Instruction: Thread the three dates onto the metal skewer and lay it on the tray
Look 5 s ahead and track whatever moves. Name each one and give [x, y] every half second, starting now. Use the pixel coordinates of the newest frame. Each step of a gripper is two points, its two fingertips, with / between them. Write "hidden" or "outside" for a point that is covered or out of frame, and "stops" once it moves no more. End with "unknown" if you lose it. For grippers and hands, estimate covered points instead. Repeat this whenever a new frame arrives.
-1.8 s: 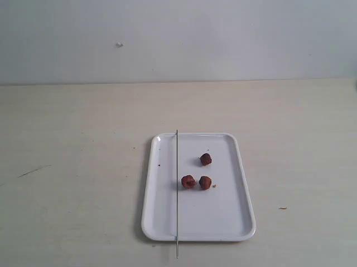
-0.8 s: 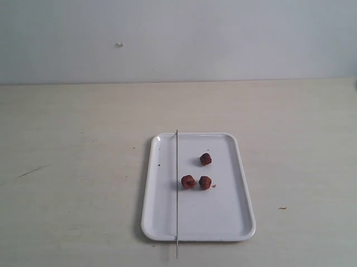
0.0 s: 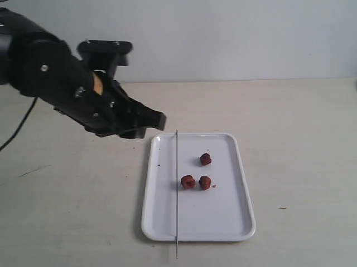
thin metal skewer: [177, 194] [177, 194] [177, 194] [177, 194] [163, 172] [149, 151] [119, 123] [106, 159] [98, 158] [97, 161] [96, 164]
dark red date: [188, 181] [188, 181] [188, 181] hidden hidden hidden [199, 189] stops
dark red date: [205, 182] [205, 182] [205, 182] [205, 182] [214, 180] [223, 177] [230, 175] stops
robot's left gripper: [123, 131]/[145, 135] [157, 173]/[179, 177] [170, 194]/[192, 195] [170, 202]/[192, 203] [173, 205]/[194, 207] [179, 206]/[180, 206] [116, 137]/[117, 138] [90, 167]/[91, 169] [85, 168]/[85, 170] [86, 172]/[87, 173] [75, 180]/[76, 182]

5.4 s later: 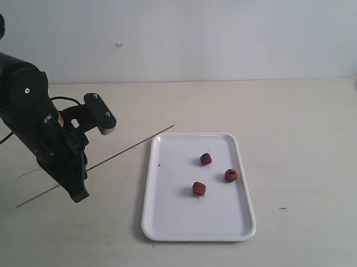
thin metal skewer: [95, 166] [82, 180] [85, 177] [86, 185] [88, 185] [88, 185] [88, 185] [88, 185] [88, 185] [88, 185] [92, 181]
robot's left gripper: [82, 178]/[82, 179] [67, 191]/[67, 192] [69, 187]/[70, 188] [71, 194]/[71, 196] [72, 193]/[73, 194] stops
robot's right gripper: outside [236, 110]/[236, 109] [212, 145]/[204, 126] [216, 159]/[208, 140] [207, 163]/[199, 144] [206, 164]/[200, 146] [206, 171]/[200, 153] [209, 169]/[203, 153] [210, 169]/[203, 153] [209, 170]/[201, 154] [208, 168]/[202, 157]

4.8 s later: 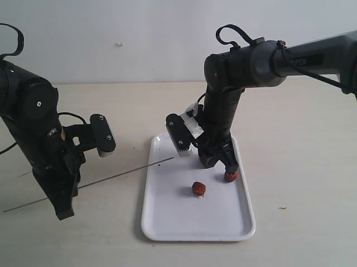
thin metal skewer: [88, 185] [98, 176] [101, 174] [107, 168] [109, 165] [109, 165] [109, 165] [109, 165] [110, 163] [111, 161] [113, 159]
dark red date: [205, 159] [205, 153] [203, 146] [200, 140] [197, 134] [194, 128] [193, 125] [190, 129] [176, 133] hidden hidden
robot's left gripper: [72, 194]/[73, 196] [82, 185]/[83, 186] [84, 184]/[84, 185] [92, 176]/[92, 177] [92, 176]/[92, 177] [92, 176]/[93, 177] [92, 176]/[93, 177] [92, 176]/[93, 177] [93, 176]/[93, 177] [96, 174]/[97, 175] [98, 172]/[98, 174]
robot's right gripper: [208, 168]/[202, 157] [208, 164]/[202, 153] [206, 156]/[200, 144] [201, 148]/[195, 136] [198, 138]/[193, 126] [196, 135]/[191, 123] [196, 134]/[191, 122] [189, 140]/[183, 127] [181, 141]/[176, 128] [169, 149]/[164, 136] [168, 149]/[163, 135]

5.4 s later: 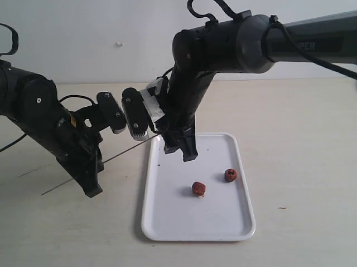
thin metal skewer: [114, 157] [119, 150] [118, 129] [94, 101] [89, 93] [91, 101] [91, 106] [90, 110] [80, 111] [68, 111] [61, 111]
dark red date: hidden [168, 123] [162, 99] [130, 62] [124, 50] [129, 59] [130, 66] [131, 70] [120, 70] [107, 69] [99, 68]
robot's left gripper: [100, 170]/[101, 171] [104, 164]/[105, 165] [108, 141]/[109, 143] [80, 122]/[81, 123] [79, 114]/[80, 115] [79, 122]/[80, 123] [79, 126]/[80, 127] [79, 128]/[79, 129] [56, 130]/[57, 131] [52, 129]/[53, 130] [52, 129]/[53, 130]
robot's right gripper: [167, 153]/[159, 128] [181, 108]/[176, 79] [213, 104]/[212, 74] [216, 103]/[218, 74] [208, 150]/[208, 123] [210, 159]/[207, 133] [217, 154]/[227, 131] [199, 171]/[191, 147] [222, 159]/[198, 139] [208, 177]/[182, 160] [212, 192]/[187, 177]

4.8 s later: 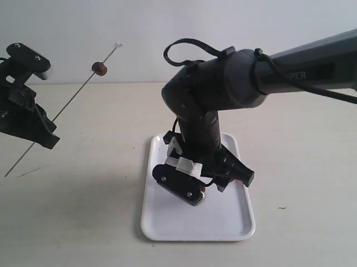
thin metal skewer: [61, 111] [61, 111] [62, 111] [62, 111] [62, 111] [62, 111] [62, 111] [63, 115] [71, 134] [79, 154] [84, 166]
dark red date: [99, 68] [99, 68] [99, 68] [99, 68] [99, 68] [99, 68] [99, 68] [102, 72] [115, 90] [128, 111] [136, 126]
robot's left gripper: [52, 129]/[53, 130] [52, 129]/[53, 130] [52, 129]/[53, 130] [53, 129]/[54, 130] [53, 129]/[54, 130] [53, 129]/[54, 130] [53, 129]/[54, 130] [53, 129]/[54, 130] [53, 144]/[54, 145] [67, 173]/[68, 174] [76, 180]/[76, 180]
robot's right gripper: [222, 188]/[195, 174] [207, 188]/[182, 173] [209, 193]/[185, 178] [212, 191]/[183, 183] [211, 187]/[182, 185] [211, 188]/[186, 186] [203, 188]/[191, 187] [200, 184]/[188, 182] [191, 145]/[181, 139] [192, 103]/[187, 93] [179, 105]/[176, 94]

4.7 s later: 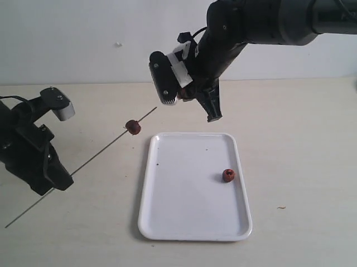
thin metal skewer: [81, 167] [87, 166] [90, 165] [91, 164] [91, 164] [92, 162] [92, 161] [92, 161] [92, 160] [97, 155] [104, 148]
dark red date: [133, 127] [138, 126] [140, 124] [140, 123] [140, 122] [140, 121] [140, 120] [140, 120] [140, 119] hidden hidden
robot's left gripper: [70, 184]/[70, 185] [76, 178]/[77, 178] [79, 182]/[79, 183] [80, 182]/[80, 183] [80, 182]/[80, 182] [81, 179]/[81, 180] [81, 179]/[81, 180] [81, 179]/[81, 180] [81, 179]/[81, 180] [83, 174]/[84, 175] [96, 166]/[96, 167]
robot's right gripper: [186, 101]/[182, 91] [183, 113]/[177, 103] [174, 108]/[168, 98] [167, 104]/[161, 95] [177, 100]/[169, 91] [177, 101]/[170, 91] [176, 100]/[170, 90] [174, 101]/[167, 91] [164, 105]/[155, 93] [158, 111]/[149, 100] [160, 117]/[146, 98]

